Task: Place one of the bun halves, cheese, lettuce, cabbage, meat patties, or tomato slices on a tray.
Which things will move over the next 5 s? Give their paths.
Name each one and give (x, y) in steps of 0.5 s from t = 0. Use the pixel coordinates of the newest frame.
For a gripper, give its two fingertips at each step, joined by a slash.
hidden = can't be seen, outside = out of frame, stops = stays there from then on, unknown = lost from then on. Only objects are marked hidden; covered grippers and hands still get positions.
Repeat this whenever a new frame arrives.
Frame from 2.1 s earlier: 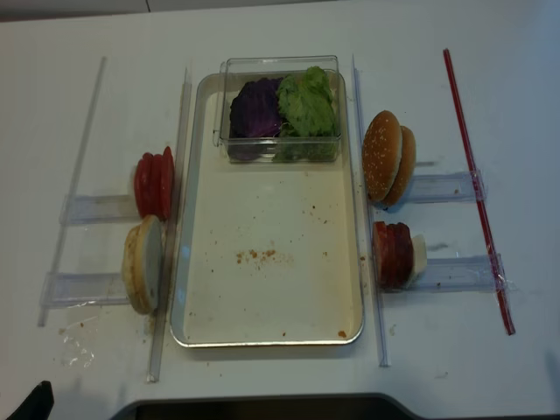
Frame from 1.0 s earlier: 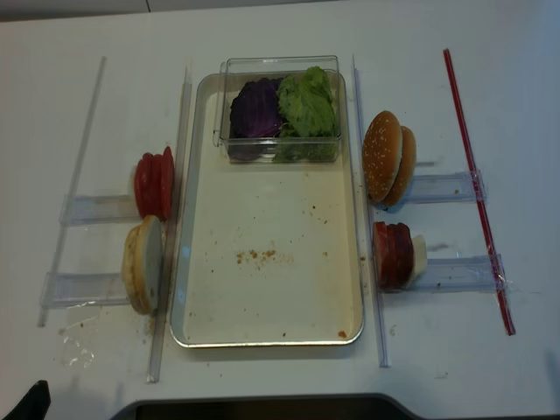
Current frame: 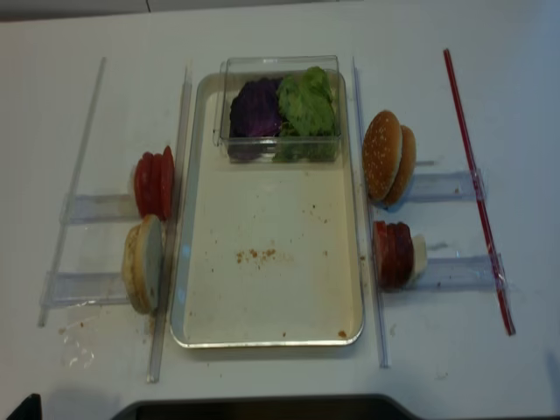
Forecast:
left gripper: (39, 395)/(32, 396) (37, 360)/(29, 361) (48, 329)/(40, 329) (65, 287)/(55, 285) (93, 272)/(78, 272) (124, 248)/(103, 250) (144, 239)/(121, 238) (160, 234)/(137, 230) (166, 238)/(141, 234) (167, 242)/(141, 238) (167, 248)/(141, 244)

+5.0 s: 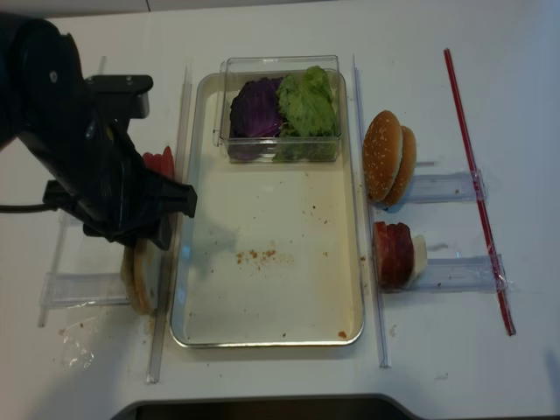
pale bottom bun half: (148, 264) (148, 264) (149, 265) (148, 264) (147, 263) (149, 261) (177, 242) (231, 208) (268, 205) (280, 222) (281, 232)
left gripper: (167, 248)/(141, 244) (164, 251)/(140, 246) (162, 252)/(141, 248) (156, 252)/(137, 249) (150, 251)/(132, 247) (148, 249)/(131, 245) (175, 233)/(159, 231) (226, 199)/(213, 203) (261, 196)/(249, 203) (273, 212)/(262, 219) (275, 221)/(263, 228)

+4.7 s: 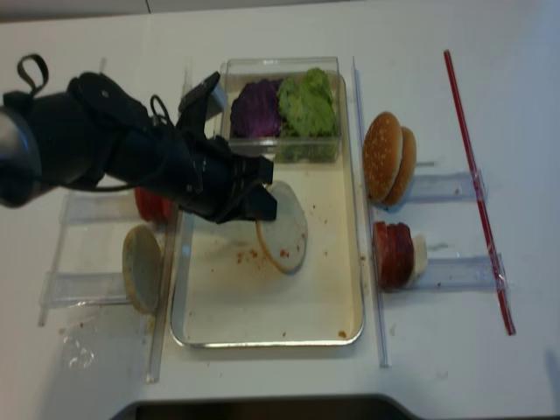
pale bottom bun half: (281, 227) (282, 236) (277, 241) (273, 246) stops
left gripper: (275, 215)/(263, 222) (275, 226)/(263, 232) (273, 230)/(262, 236) (272, 234)/(260, 241) (272, 238)/(237, 241) (244, 232)/(224, 228) (199, 214)/(188, 206) (130, 185)/(122, 179) (80, 191)/(75, 186) (74, 247)/(69, 245) (72, 307)/(65, 307)

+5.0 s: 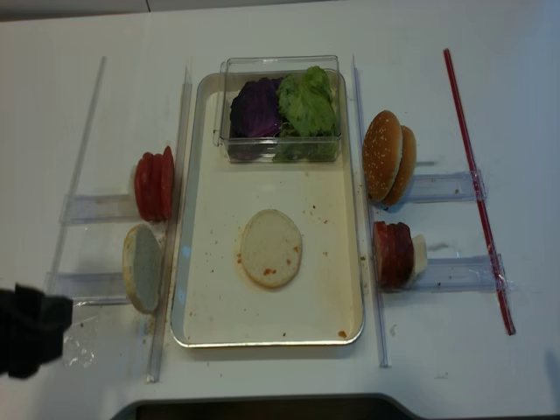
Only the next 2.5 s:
left gripper: (71, 304)/(64, 304) (79, 351)/(71, 352) (68, 360)/(61, 361) (62, 368)/(55, 369) (49, 370)/(43, 371) (41, 371)/(35, 372)

